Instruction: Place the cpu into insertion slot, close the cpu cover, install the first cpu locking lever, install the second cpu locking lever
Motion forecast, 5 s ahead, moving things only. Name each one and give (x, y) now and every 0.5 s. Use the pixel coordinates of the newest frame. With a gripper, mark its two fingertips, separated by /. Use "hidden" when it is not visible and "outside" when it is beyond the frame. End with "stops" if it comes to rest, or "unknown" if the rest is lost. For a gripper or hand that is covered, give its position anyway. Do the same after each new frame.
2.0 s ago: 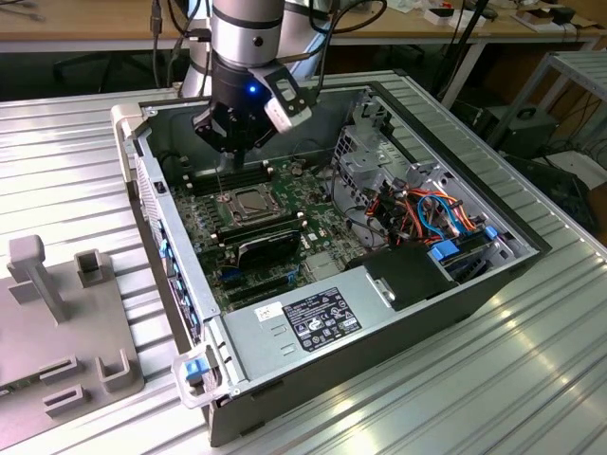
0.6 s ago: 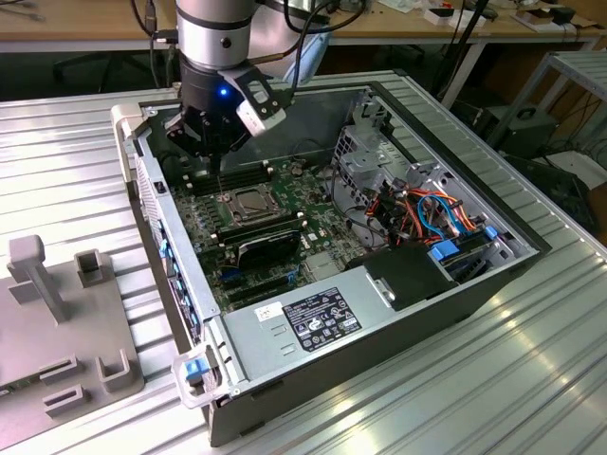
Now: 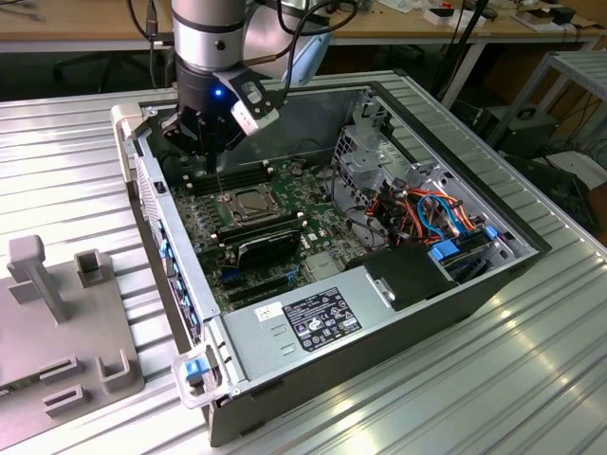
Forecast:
metal CPU locking lever: (219, 183) (219, 183) (220, 183) (222, 182) (230, 182) (236, 182) stops
gripper: (212, 168)/(211, 168) (211, 168)/(210, 168) (213, 166)/(213, 167) (218, 166)/(218, 166) (224, 165)/(223, 165) (224, 164)/(224, 164) (227, 164)/(227, 164) (230, 167)/(230, 167) (236, 167)/(236, 167) (243, 169)/(242, 169) (245, 172)/(245, 172)

